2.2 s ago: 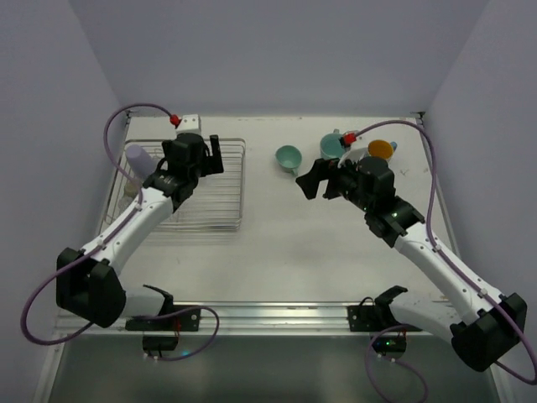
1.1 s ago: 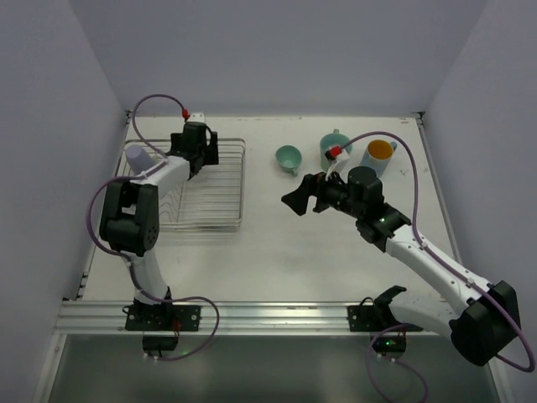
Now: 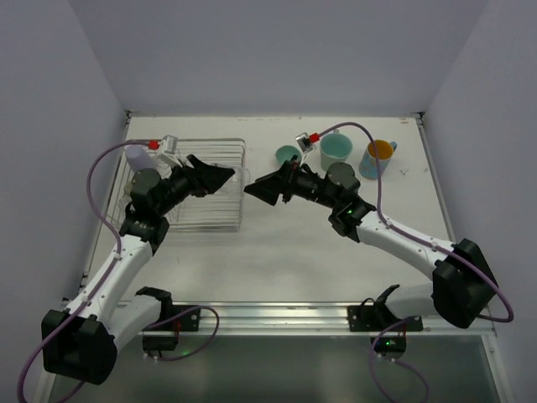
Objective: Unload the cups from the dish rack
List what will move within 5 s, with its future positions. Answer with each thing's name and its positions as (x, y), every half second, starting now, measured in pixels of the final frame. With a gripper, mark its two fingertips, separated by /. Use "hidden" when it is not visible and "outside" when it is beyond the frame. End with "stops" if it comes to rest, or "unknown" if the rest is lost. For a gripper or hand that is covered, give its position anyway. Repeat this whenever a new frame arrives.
wide clear glass: (234, 180) (235, 178) (239, 175) (252, 173) (264, 173) (274, 179) (277, 182) stops
robot's left gripper: (221, 172)/(233, 170) (229, 171)/(234, 171) (223, 170)/(233, 170) (185, 153)/(210, 155) (160, 176)/(191, 172) (156, 178)/(187, 175) (156, 178)/(187, 175) (155, 179)/(187, 174) (142, 161)/(172, 149) (119, 158)/(145, 144) (125, 156)/(149, 144)
robot's right gripper: (246, 188)/(255, 181) (239, 184)/(242, 180) (236, 183)/(236, 183) (250, 184)/(250, 184) (270, 179)/(270, 179) (269, 182)/(270, 182) (268, 191)/(274, 185) (259, 182)/(281, 165) (271, 196)/(294, 183) (274, 205)/(296, 191) (270, 207)/(291, 194)

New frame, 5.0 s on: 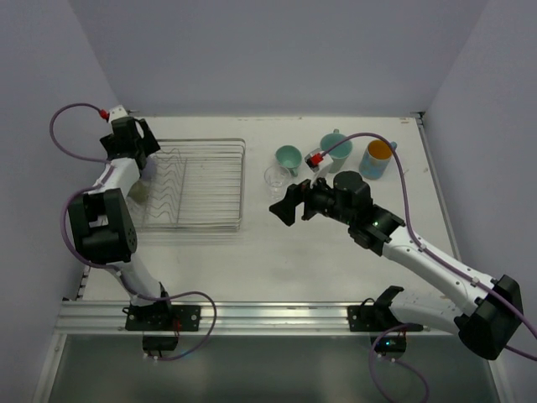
lavender plastic cup: (141, 162) (142, 161) (145, 141) (177, 137) (220, 163) (233, 165) (288, 159) (317, 161) (315, 172) (312, 181) (313, 181)
robot's left gripper: (125, 156)/(149, 144) (128, 155)/(145, 146) (115, 132)/(132, 120) (162, 136)/(173, 130) (204, 159)/(206, 158) (210, 165)/(212, 164) (205, 177)/(221, 181) (213, 199)/(234, 207) (206, 199)/(229, 207) (203, 199)/(227, 206) (193, 196)/(219, 200)
robot's right gripper: (270, 207)/(291, 194) (270, 207)/(291, 194) (261, 194)/(280, 184) (250, 178)/(260, 168) (236, 175)/(243, 166) (235, 169)/(235, 169) (291, 159)/(291, 159) (310, 171)/(310, 170) (306, 178)/(306, 178) (301, 182)/(305, 181) (292, 179)/(315, 171)

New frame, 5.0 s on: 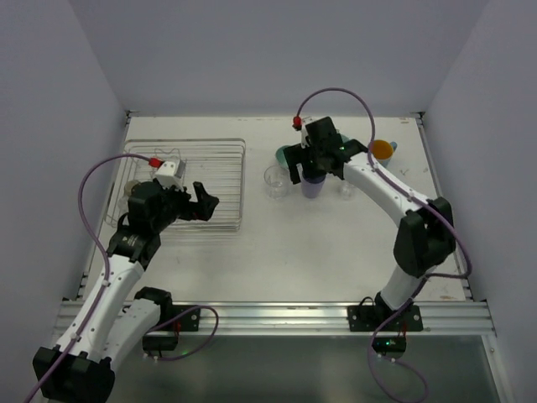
small clear glass: (127, 207) hidden hidden hidden hidden hidden hidden (219, 165) (231, 169) (250, 175) (261, 176)
robot's left gripper: (191, 196)/(217, 199) (153, 192)/(182, 181) (121, 204)/(145, 183) (117, 212)/(135, 193) (122, 209)/(136, 196) (123, 205)/(134, 195) (119, 189)/(131, 178) (175, 159)/(184, 154) (226, 168)/(230, 168) (241, 178)/(244, 179) (246, 179)/(248, 180)
robot's right gripper: (292, 178)/(316, 170) (286, 192)/(308, 184) (288, 196)/(309, 187) (287, 197)/(308, 188) (287, 197)/(309, 188) (288, 197)/(309, 188) (283, 198)/(303, 189) (260, 204)/(273, 197) (245, 199)/(254, 191) (248, 191)/(256, 183) (255, 184)/(256, 183)

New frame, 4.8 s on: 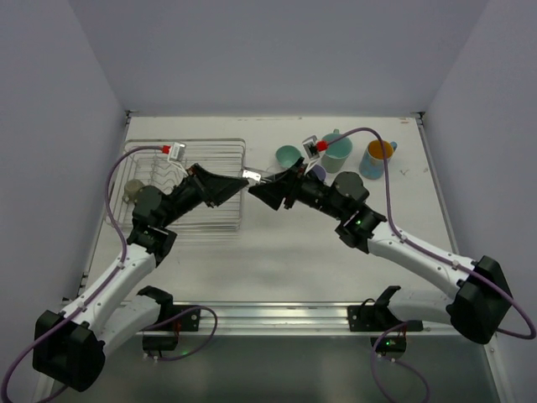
small clear glass: (256, 177) (268, 175) (319, 165) (348, 165) (352, 171) (352, 175) (352, 177) stops
robot's left gripper: (245, 180)/(247, 180) (244, 181)/(251, 183) (220, 189)/(242, 198) (216, 192)/(239, 207) (213, 191)/(235, 207) (213, 191)/(235, 207) (213, 191)/(235, 207) (212, 192)/(235, 208) (207, 190)/(232, 204) (178, 190)/(208, 190) (143, 182)/(168, 164)
robot's right gripper: (250, 188)/(256, 182) (260, 181)/(261, 181) (319, 165)/(321, 165) (346, 168)/(348, 168) (347, 171)/(349, 171) (346, 174)/(347, 174) (347, 176)/(348, 176) (346, 178)/(349, 178) (341, 175)/(352, 174) (316, 169)/(337, 167) (292, 201)/(309, 195)

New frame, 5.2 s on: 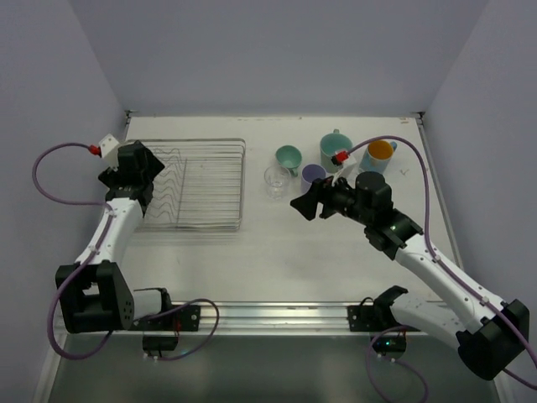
small olive-grey mug: hidden hidden hidden hidden hidden hidden (173, 152) (225, 163) (239, 166) (251, 170) (271, 178)
robot's left gripper: (129, 184)/(151, 164) (128, 194)/(145, 172) (129, 196)/(141, 174) (131, 195)/(139, 179) (130, 195)/(139, 179) (128, 184)/(138, 168) (158, 159)/(166, 147) (217, 168)/(221, 161) (231, 170)/(232, 166) (242, 175)/(242, 171) (243, 176)/(248, 172)
robot's right gripper: (291, 202)/(307, 195) (288, 204)/(303, 197) (286, 206)/(301, 199) (284, 208)/(299, 200) (284, 208)/(299, 201) (278, 206)/(292, 199) (262, 202)/(272, 196) (239, 195)/(246, 189) (240, 184)/(249, 175) (244, 179)/(246, 175) (261, 179)/(262, 178)

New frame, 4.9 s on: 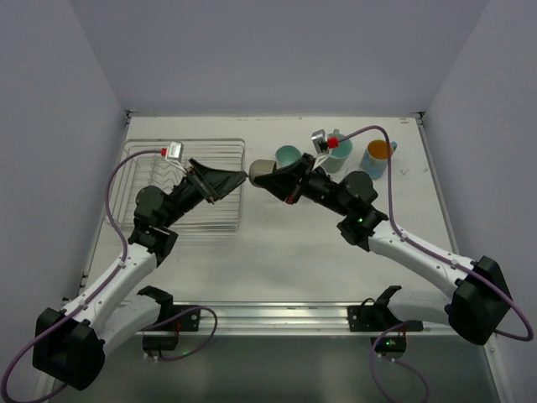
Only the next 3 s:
small olive-grey mug: (263, 173) (288, 188) hidden (337, 211) (334, 212) stops
robot's left gripper: (244, 177)/(246, 173) (225, 168)/(242, 174) (199, 188)/(225, 201) (198, 193)/(224, 206) (200, 194)/(225, 206) (199, 193)/(225, 205) (179, 173)/(209, 181)
robot's right gripper: (256, 177)/(257, 176) (288, 202)/(289, 202) (328, 226)/(330, 226) (326, 212)/(327, 211) (319, 214)/(323, 214) (311, 204)/(335, 201) (368, 174)/(400, 171)

